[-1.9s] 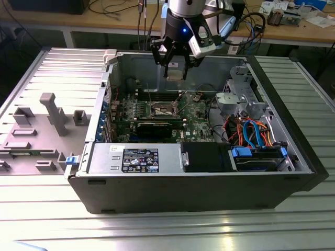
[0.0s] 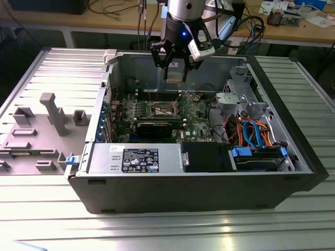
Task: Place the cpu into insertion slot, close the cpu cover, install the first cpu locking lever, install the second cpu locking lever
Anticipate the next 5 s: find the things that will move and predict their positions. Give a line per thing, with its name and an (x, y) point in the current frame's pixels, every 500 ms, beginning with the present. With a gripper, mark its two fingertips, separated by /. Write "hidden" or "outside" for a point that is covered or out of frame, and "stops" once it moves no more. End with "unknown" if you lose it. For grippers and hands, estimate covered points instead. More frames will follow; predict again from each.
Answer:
square silver CPU: (175, 77) (175, 78) (175, 78) (174, 78) (174, 81) (173, 82) (171, 83) stops
gripper: (183, 79)/(167, 78) (182, 80)/(167, 79) (182, 80)/(167, 79) (182, 80)/(166, 80) (182, 83)/(166, 82) (181, 84)/(165, 83) (179, 84)/(163, 84) stops

